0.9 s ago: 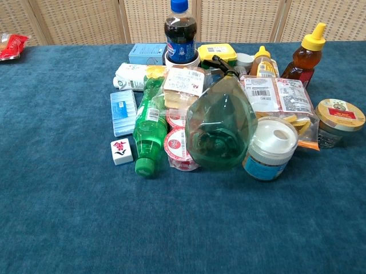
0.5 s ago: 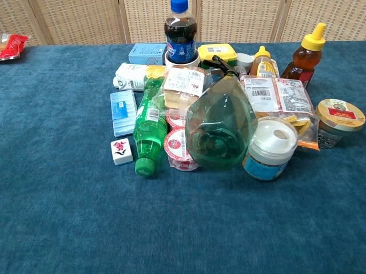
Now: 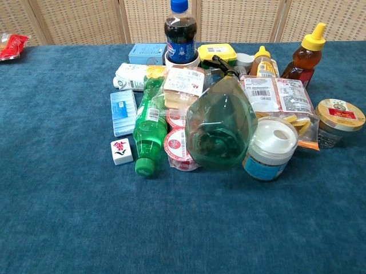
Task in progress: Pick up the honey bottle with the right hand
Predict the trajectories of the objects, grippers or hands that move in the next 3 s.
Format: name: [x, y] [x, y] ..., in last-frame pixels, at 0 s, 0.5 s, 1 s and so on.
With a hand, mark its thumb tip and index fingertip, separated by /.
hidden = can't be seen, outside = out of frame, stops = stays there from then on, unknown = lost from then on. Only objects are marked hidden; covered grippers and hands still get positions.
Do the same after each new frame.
honey bottle with yellow cap: [302, 64] [302, 64] [302, 64] [300, 64] [301, 67] [319, 58] [330, 26]
right robot hand: outside [332, 53]/[340, 26] [312, 59]/[322, 35] [296, 63]/[308, 39] [289, 68]/[299, 39] [309, 61]/[314, 35] [326, 20]/[331, 7]

